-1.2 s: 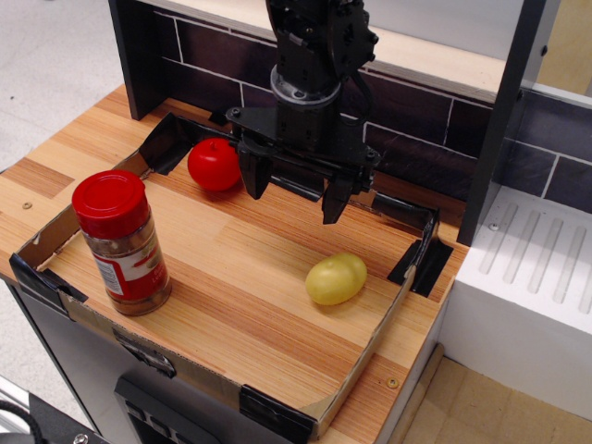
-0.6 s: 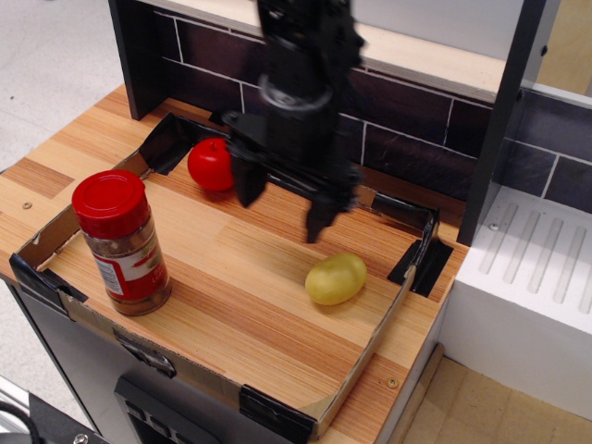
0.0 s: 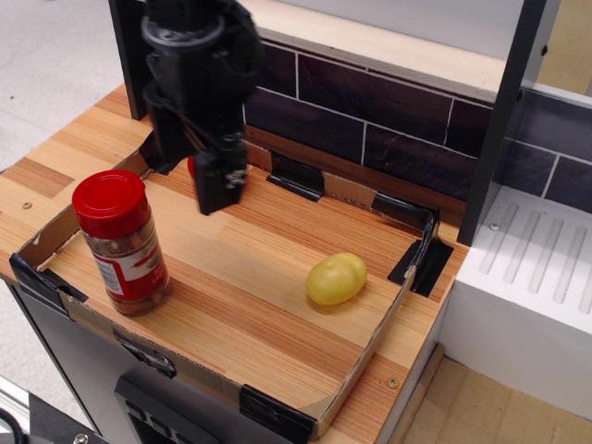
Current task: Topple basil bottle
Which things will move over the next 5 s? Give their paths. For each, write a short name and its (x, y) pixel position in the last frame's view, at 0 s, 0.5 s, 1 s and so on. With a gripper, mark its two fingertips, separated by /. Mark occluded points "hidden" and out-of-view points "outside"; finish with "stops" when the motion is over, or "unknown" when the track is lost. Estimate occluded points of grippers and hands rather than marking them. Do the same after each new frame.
basil bottle with red cap: (125, 244) (119, 245) (107, 245) (99, 242) (94, 238) (93, 237) (101, 232) (117, 226) (122, 239) (133, 246) (144, 254)
black robot gripper: (168, 166)/(209, 213) (141, 183)/(173, 235) (115, 178)/(142, 232) (90, 165)/(115, 221) (77, 161)/(100, 217) (74, 173)/(99, 226) (82, 177)/(112, 228) (115, 175)/(149, 227) (153, 184)/(181, 240) (161, 182)/(191, 235) (169, 181)/(202, 231)

